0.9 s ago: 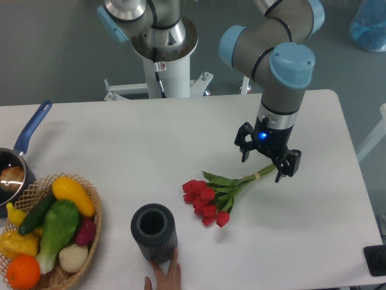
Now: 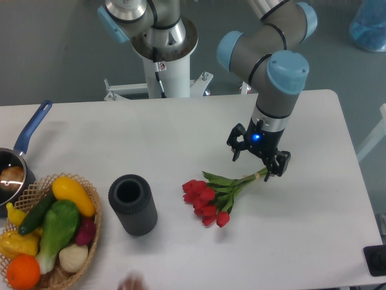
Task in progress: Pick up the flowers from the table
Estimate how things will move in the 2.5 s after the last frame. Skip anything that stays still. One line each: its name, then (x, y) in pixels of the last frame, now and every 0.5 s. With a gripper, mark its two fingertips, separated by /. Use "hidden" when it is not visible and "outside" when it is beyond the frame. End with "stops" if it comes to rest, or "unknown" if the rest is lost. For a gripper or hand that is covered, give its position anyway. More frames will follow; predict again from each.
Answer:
bunch of red tulips: (230, 190) (230, 190) (230, 190) (230, 189) (232, 188) (243, 186)
gripper: (266, 178)/(237, 160) (245, 183)/(221, 162) (240, 193)/(218, 170) (235, 197)/(218, 178) (230, 192)/(226, 187) (248, 190)/(244, 187)

